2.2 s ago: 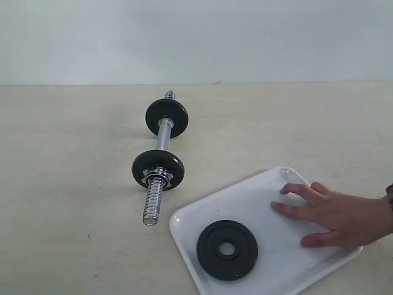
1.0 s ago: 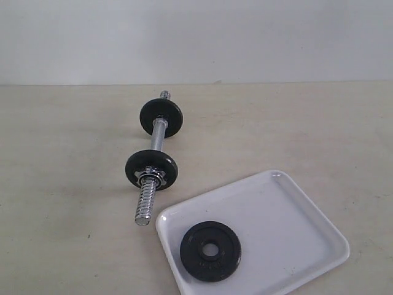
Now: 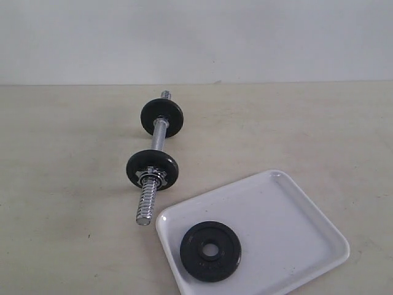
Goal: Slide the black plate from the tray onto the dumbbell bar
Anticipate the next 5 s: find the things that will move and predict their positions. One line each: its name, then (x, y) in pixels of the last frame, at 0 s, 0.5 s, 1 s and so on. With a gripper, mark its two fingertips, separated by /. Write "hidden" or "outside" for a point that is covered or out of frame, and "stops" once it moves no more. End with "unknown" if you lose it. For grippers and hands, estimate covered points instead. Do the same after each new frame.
robot's left gripper: outside outside outside outside outside outside outside outside outside outside (68, 98)/(70, 98)
robot's right gripper: outside outside outside outside outside outside outside outside (341, 63)/(341, 63) (315, 86)/(315, 86) (309, 92)/(309, 92)

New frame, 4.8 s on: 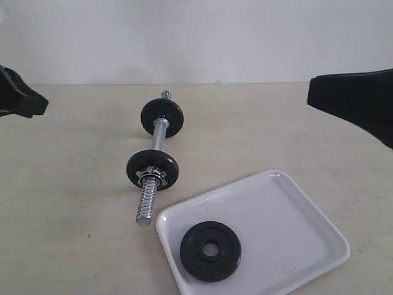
chrome dumbbell bar with black plates: (157, 152) (157, 152) (157, 152) (157, 152) (157, 152) (149, 152) (110, 154) (78, 161) (76, 176) (80, 186) (83, 189)
robot's left gripper: (40, 105)/(42, 106) (110, 108)/(112, 108) (120, 90)/(149, 94) (147, 146)/(173, 140) (147, 140)/(172, 135) (147, 151)/(171, 149) (109, 159)/(132, 169) (64, 181)/(75, 197) (50, 214)/(58, 225) (57, 225)/(66, 234) (61, 228)/(71, 237)
robot's right gripper: (313, 88)/(313, 88) (308, 94)/(308, 94) (300, 103)/(300, 102) (299, 104)/(299, 104) (305, 96)/(305, 96) (295, 107)/(295, 107) (295, 107)/(295, 107) (295, 107)/(295, 107) (287, 116)/(288, 116) (283, 123)/(283, 123) (283, 123)/(283, 123)

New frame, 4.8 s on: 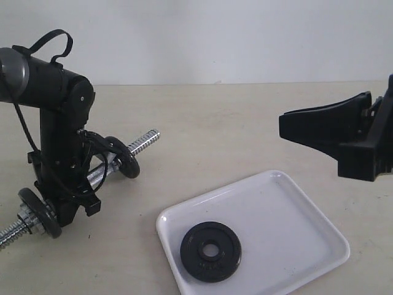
chrome dumbbell bar with black plates: (81, 187) (85, 191) (85, 188) (85, 187) (84, 186) (83, 191) (81, 197) (79, 198) stops
robot's left gripper: (59, 226)/(68, 235) (60, 227)/(78, 241) (98, 191)/(118, 202) (98, 185)/(116, 196) (91, 192)/(108, 203) (97, 196)/(106, 203) (101, 203)/(110, 209) (96, 199)/(105, 206) (97, 187)/(107, 193) stops
robot's right gripper: (283, 123)/(283, 123) (283, 123)/(283, 123) (283, 123)/(283, 123) (281, 125)/(281, 125) (281, 125)/(281, 125) (281, 125)/(281, 125) (281, 125)/(281, 125) (281, 125)/(281, 125) (284, 133)/(284, 133) (278, 162)/(278, 162) (283, 127)/(283, 127)

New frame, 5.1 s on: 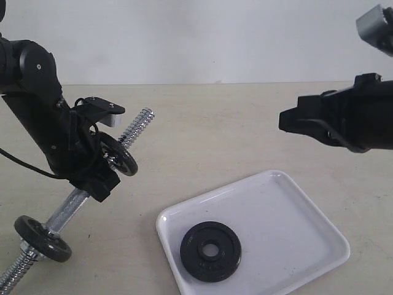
chrome dumbbell bar with black plates: (76, 199) (76, 199) (76, 199) (81, 200) (83, 201) (84, 201) (84, 201) (85, 201) stops
robot's left gripper: (96, 187)/(105, 194) (96, 187)/(106, 194) (96, 188)/(106, 194) (96, 188)/(106, 194) (103, 188)/(112, 194) (103, 188)/(113, 194) (104, 188)/(113, 194) (107, 188)/(116, 193) (108, 187)/(117, 193) (108, 188)/(117, 193) (106, 191)/(116, 197)
robot's right gripper: (283, 119)/(283, 119) (290, 73)/(290, 73) (349, 50)/(350, 50) (386, 32)/(386, 32) (392, 97)/(392, 97) (332, 183)/(332, 183) (309, 179)/(309, 179) (306, 209)/(306, 209) (265, 229)/(268, 228) (194, 244)/(230, 228) (198, 255)/(235, 238)

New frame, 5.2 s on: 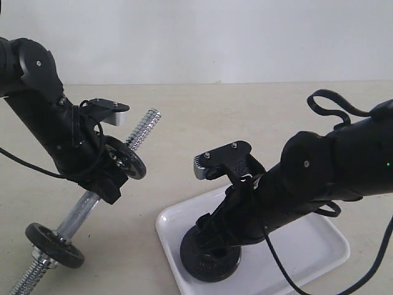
black weight plate: (211, 251) (211, 251) (223, 240) (239, 233) (253, 236) stops
robot's right gripper: (201, 245)/(236, 226) (209, 242)/(241, 218) (211, 250)/(241, 225) (247, 230)/(278, 212) (245, 209)/(281, 194) (236, 227)/(274, 211) (234, 228)/(276, 211) (236, 233)/(280, 218) (232, 231)/(283, 218) (234, 251)/(290, 232) (231, 248)/(285, 228)

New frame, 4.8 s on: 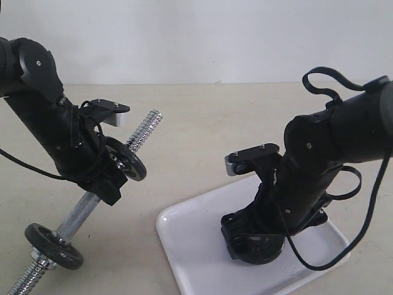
black weight plate: (255, 237) (255, 236) (256, 250) (255, 258) (254, 257) (258, 258) (258, 258) (260, 258) (264, 256) (267, 254) (267, 254)
robot's right gripper: (235, 254)/(290, 234) (230, 250)/(283, 230) (233, 257)/(279, 242) (235, 272)/(284, 260) (225, 237)/(269, 224) (228, 247)/(283, 238) (202, 293)/(259, 275) (194, 282)/(246, 264) (208, 286)/(257, 262) (216, 269)/(264, 242) (222, 277)/(270, 249)

